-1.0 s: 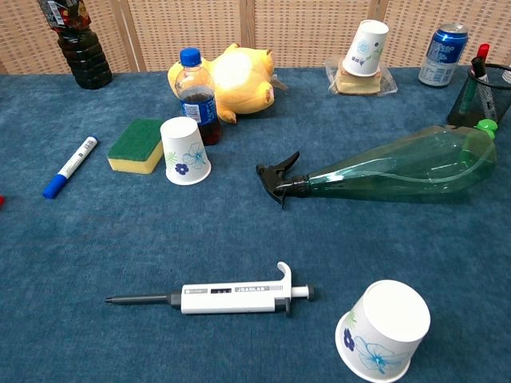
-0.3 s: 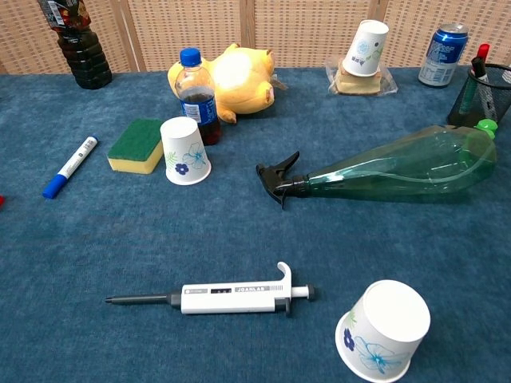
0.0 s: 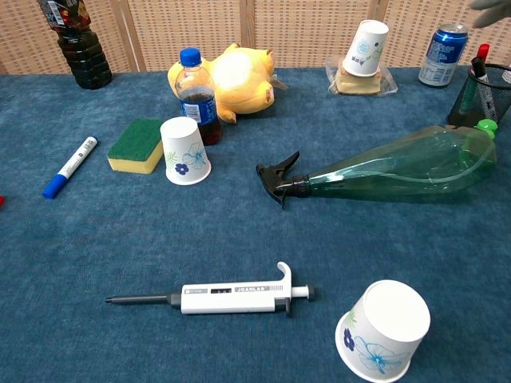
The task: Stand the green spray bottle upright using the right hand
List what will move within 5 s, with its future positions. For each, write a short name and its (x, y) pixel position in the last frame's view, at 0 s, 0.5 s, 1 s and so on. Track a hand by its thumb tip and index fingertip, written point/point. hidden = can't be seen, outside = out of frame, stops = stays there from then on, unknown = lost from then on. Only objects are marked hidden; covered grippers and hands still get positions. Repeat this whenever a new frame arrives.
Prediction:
green spray bottle: (390, 168) (390, 168) (390, 168) (390, 168) (391, 170) (394, 177) (382, 166) (372, 114) (393, 74) (419, 71) (429, 86)
right robot hand: (503, 76)/(473, 25) (391, 151)/(350, 66) (340, 183)/(303, 111) (352, 197)/(314, 136) (358, 210)/(330, 164) (351, 205)/(336, 169) (335, 185)/(326, 146) (323, 99)/(332, 51) (385, 26)/(386, 10) (422, 16)/(427, 0) (425, 46)/(438, 6)

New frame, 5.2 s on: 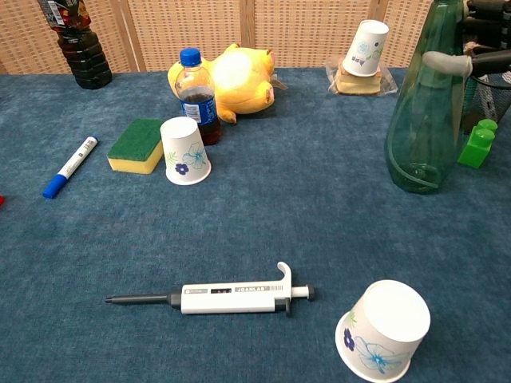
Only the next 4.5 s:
green spray bottle: (430, 92) (434, 93) (447, 96) (452, 97) stops
right robot hand: (424, 58)/(439, 10) (430, 65)/(444, 14) (435, 73)/(437, 22) (435, 69)/(432, 16) (445, 55)/(440, 10) (462, 36)/(454, 5) (491, 41)/(491, 2) outside outside outside

